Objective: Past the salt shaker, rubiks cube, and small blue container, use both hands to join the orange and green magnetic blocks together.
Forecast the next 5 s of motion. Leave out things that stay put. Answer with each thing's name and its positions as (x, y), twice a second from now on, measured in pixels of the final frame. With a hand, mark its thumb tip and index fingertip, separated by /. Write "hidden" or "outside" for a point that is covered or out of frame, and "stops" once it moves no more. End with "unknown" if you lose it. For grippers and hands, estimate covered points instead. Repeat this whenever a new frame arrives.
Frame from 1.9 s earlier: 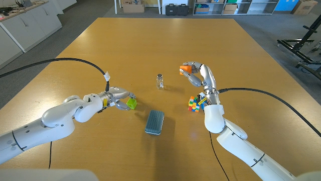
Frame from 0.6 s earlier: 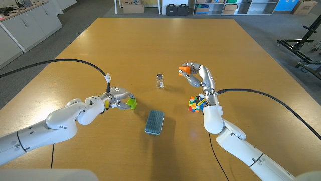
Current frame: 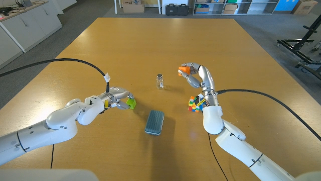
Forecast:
green magnetic block: (131, 104) (130, 103) (130, 98) (130, 92) (130, 85) (132, 79) (136, 74) (139, 68) (142, 64) (144, 63) (145, 61)
orange magnetic block: (184, 71) (184, 71) (184, 70) (184, 67) (184, 63) (184, 59) (183, 57) (183, 55) (181, 54) (179, 54) (176, 54)
left robot hand: (130, 107)/(133, 98) (129, 106)/(132, 97) (130, 101)/(132, 92) (130, 96)/(132, 86) (130, 90)/(131, 79) (132, 84)/(132, 73) (137, 79)/(135, 68) (141, 74)/(139, 62) (144, 70)/(142, 58) (146, 68)/(143, 57) (147, 66)/(144, 56)
right robot hand: (179, 70)/(181, 65) (178, 70)/(181, 65) (178, 70)/(181, 64) (178, 66)/(180, 61) (178, 62)/(180, 56) (177, 59)/(180, 52) (177, 57)/(179, 50) (177, 55)/(179, 48) (177, 54)/(178, 47) (175, 53)/(176, 46) (172, 53)/(172, 47)

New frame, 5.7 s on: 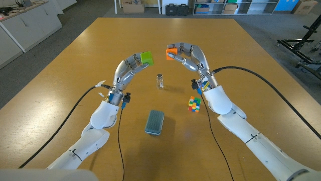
green magnetic block: (147, 59) (151, 57) (152, 56) (154, 55) (156, 55) (156, 55) (156, 56) (157, 57) (158, 58) (159, 58) (161, 58)
left robot hand: (148, 64)/(144, 53) (152, 63)/(148, 52) (153, 60)/(149, 51) (156, 59)/(151, 51) (157, 59)/(153, 51) (156, 57)/(153, 52) (156, 58)/(154, 52) (156, 58)/(156, 52) (153, 59)/(157, 51) (152, 59)/(155, 51) (146, 60)/(149, 53)

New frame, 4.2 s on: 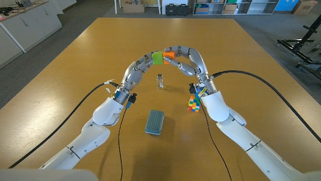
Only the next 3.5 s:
green magnetic block: (158, 58) (160, 58) (162, 59) (168, 61) (174, 61) (183, 61) (189, 60) (190, 59)
orange magnetic block: (169, 57) (171, 57) (174, 59) (179, 61) (185, 62) (194, 62) (199, 61) (200, 61)
left robot hand: (152, 60)/(157, 51) (152, 58)/(154, 51) (142, 60)/(146, 54) (129, 62)/(132, 55) (127, 61)/(129, 55) (129, 58)/(128, 53) (130, 56)/(129, 52) (131, 56)/(129, 52)
right robot hand: (164, 58)/(165, 50) (166, 58)/(166, 50) (168, 59)/(169, 51) (174, 60)/(175, 53) (180, 60)/(182, 54) (189, 60)/(191, 54) (195, 60)/(196, 54) (196, 59)/(197, 53)

